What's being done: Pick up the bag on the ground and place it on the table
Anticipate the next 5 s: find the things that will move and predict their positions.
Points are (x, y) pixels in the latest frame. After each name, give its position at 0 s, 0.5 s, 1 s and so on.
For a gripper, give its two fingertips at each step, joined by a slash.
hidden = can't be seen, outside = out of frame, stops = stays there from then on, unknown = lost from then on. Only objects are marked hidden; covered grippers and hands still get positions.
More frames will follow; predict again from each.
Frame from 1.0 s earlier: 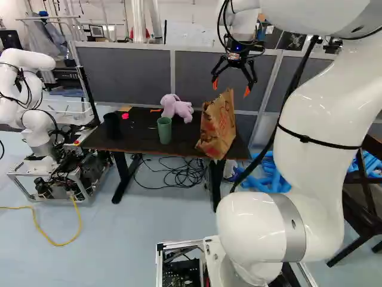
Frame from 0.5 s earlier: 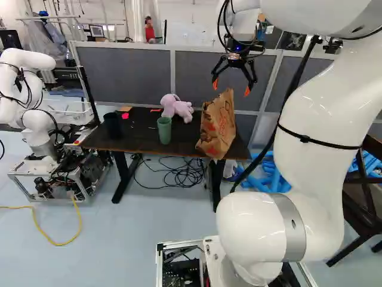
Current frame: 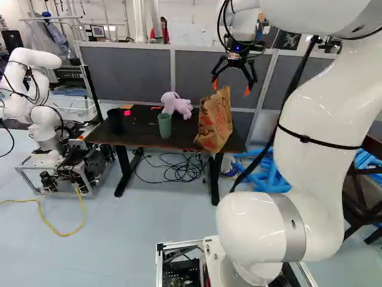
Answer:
robot's right gripper: (217, 90)/(244, 97) (217, 90)/(244, 97) (217, 90)/(244, 97) (217, 90)/(244, 97) (217, 90)/(244, 97) (216, 91)/(243, 98) (215, 93)/(241, 100) (212, 97)/(238, 104) (209, 101)/(234, 108) (205, 107)/(229, 113) (202, 113)/(225, 118)

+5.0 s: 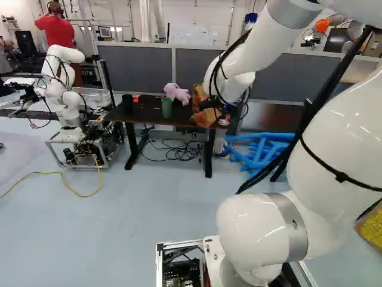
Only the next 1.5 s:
robot's right gripper: (202, 113)/(225, 118) (199, 118)/(223, 121) (198, 123)/(223, 124) (198, 126)/(223, 126)

